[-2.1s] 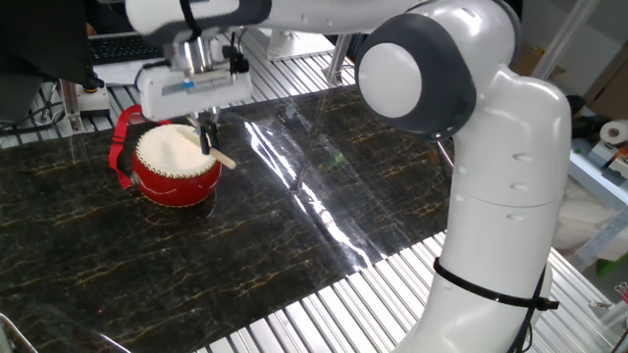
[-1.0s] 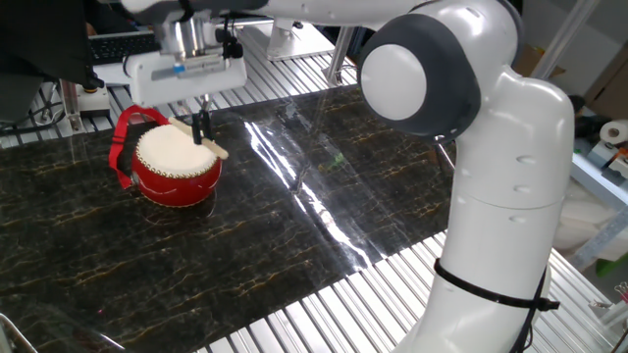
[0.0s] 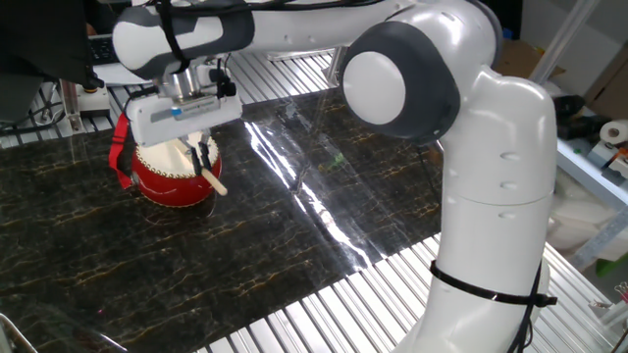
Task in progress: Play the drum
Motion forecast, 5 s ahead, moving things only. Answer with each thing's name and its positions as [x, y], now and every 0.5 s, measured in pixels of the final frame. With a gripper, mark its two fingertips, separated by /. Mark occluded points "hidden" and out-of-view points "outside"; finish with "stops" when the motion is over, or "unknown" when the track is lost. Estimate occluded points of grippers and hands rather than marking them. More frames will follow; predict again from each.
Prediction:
wooden drumstick: [202, 165] [198, 159] [194, 153] [188, 146] [187, 143] [187, 139] [187, 135] [182, 133] stops
gripper: [207, 172]/[203, 173] [207, 163]/[204, 164] [201, 158]/[198, 159] [194, 153]/[190, 154] [194, 146]/[191, 147] [193, 141]/[190, 142] [191, 140]/[187, 140] [187, 137]/[184, 138] stops

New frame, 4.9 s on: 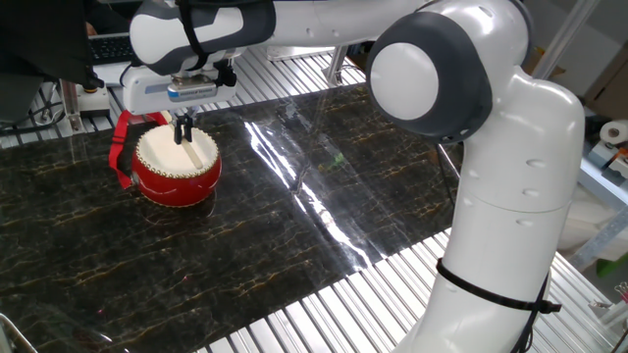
wooden drumstick: [182, 138] [182, 138] [180, 142] [179, 149] stops
gripper: [186, 141]/[182, 142] [185, 141]/[182, 142] [185, 141]/[182, 142] [185, 141]/[182, 142] [185, 141]/[182, 142] [203, 136]/[164, 144] [211, 129]/[172, 138] [222, 118]/[185, 128] [222, 118]/[185, 128] [222, 118]/[185, 128] [217, 113]/[217, 113]

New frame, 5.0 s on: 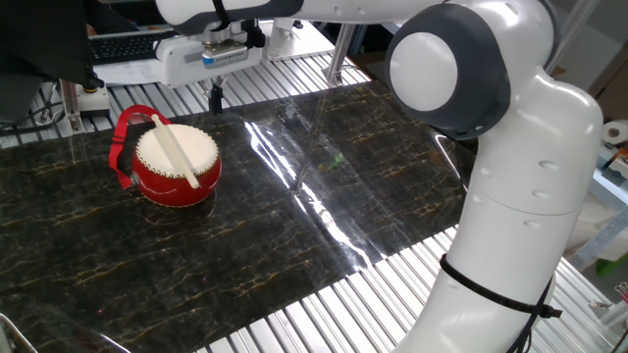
gripper: [217, 113]/[217, 113] [218, 113]/[218, 113] [217, 113]/[217, 113] [223, 107]/[223, 107] [232, 106]/[232, 106] [260, 105]/[260, 105] [272, 105]/[272, 105] [272, 106]/[272, 106] [271, 106]/[271, 106] [276, 101]/[276, 101] [282, 95]/[282, 95]

